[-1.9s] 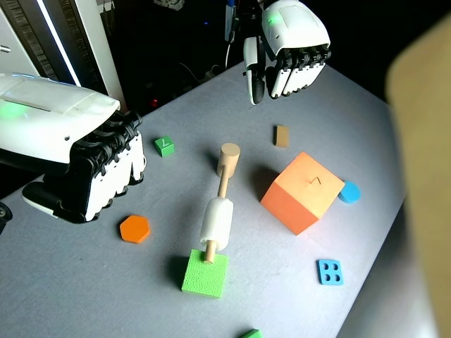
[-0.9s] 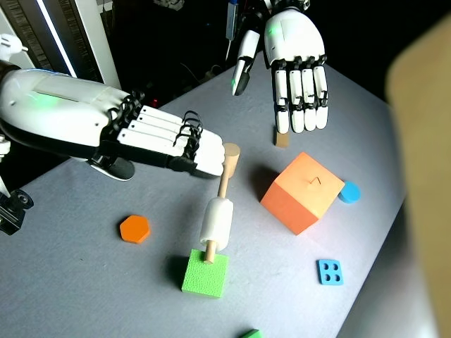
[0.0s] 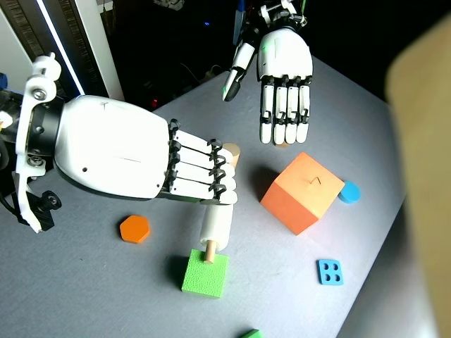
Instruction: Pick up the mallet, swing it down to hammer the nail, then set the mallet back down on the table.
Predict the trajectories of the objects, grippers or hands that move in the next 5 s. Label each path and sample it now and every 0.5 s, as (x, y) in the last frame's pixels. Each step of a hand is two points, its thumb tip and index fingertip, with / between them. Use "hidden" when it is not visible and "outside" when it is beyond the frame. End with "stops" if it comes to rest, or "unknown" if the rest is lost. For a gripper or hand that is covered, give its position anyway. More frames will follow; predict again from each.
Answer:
wooden mallet with white grip: (219, 206) (219, 206) (219, 206) (219, 206) (219, 206) (219, 206) (221, 206) (221, 206) (217, 206) (202, 203) (186, 200)
left robot hand: (149, 189)/(231, 155) (162, 184)/(225, 158) (182, 199)/(245, 183) (196, 210)/(262, 202) (200, 215)/(269, 208) (201, 217)/(269, 210) (202, 220)/(266, 213) (203, 220)/(263, 213) (203, 219)/(245, 212) (191, 218)/(228, 206) (179, 217)/(212, 201)
right robot hand: (225, 99)/(266, 142) (228, 109)/(272, 149) (232, 117)/(276, 155) (236, 124)/(282, 161) (242, 128)/(288, 164) (247, 132)/(294, 167) (251, 136)/(300, 169) (248, 139)/(299, 172) (248, 138)/(298, 172) (249, 137)/(299, 170) (251, 136)/(301, 169)

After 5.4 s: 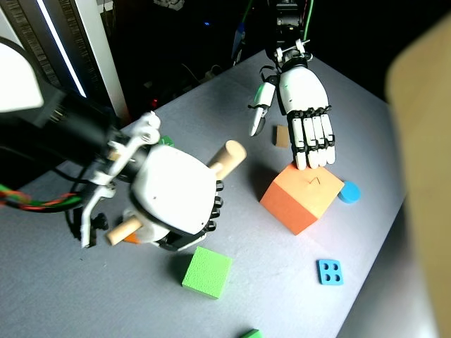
wooden mallet with white grip: (173, 197) (199, 189) (249, 213) (280, 200) (261, 218) (229, 213) (193, 202) (182, 194) (196, 194) (201, 201) (206, 209)
left robot hand: (169, 215)/(199, 197) (194, 217)/(233, 190) (243, 238)/(282, 211) (275, 227)/(314, 201) (254, 237)/(285, 216) (223, 231)/(251, 210) (189, 220)/(215, 199) (178, 212)/(202, 192) (192, 211)/(216, 193) (191, 210)/(233, 193) (192, 208)/(249, 198)
right robot hand: (252, 135)/(302, 168) (250, 134)/(300, 168) (251, 137)/(300, 169) (250, 137)/(300, 169) (250, 137)/(300, 170) (249, 136)/(298, 171) (248, 136)/(295, 172) (250, 132)/(298, 169) (253, 122)/(302, 161) (249, 115)/(298, 155) (246, 114)/(294, 154)

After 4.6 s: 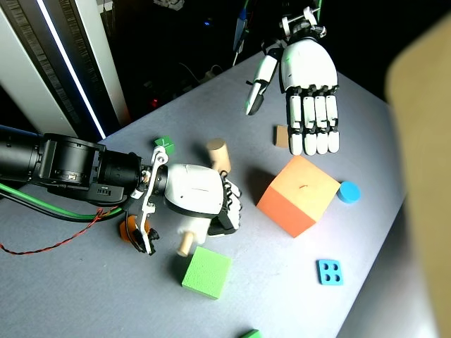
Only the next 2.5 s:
wooden mallet with white grip: (202, 202) (207, 211) stops
left robot hand: (190, 210)/(237, 192) (192, 208)/(252, 200) (186, 203)/(260, 187) (159, 206)/(238, 187) (137, 215)/(215, 193) (131, 219)/(209, 197)
right robot hand: (249, 114)/(297, 154) (246, 113)/(293, 154) (245, 113)/(293, 154) (244, 113)/(292, 154) (237, 111)/(282, 155) (227, 112)/(271, 157)

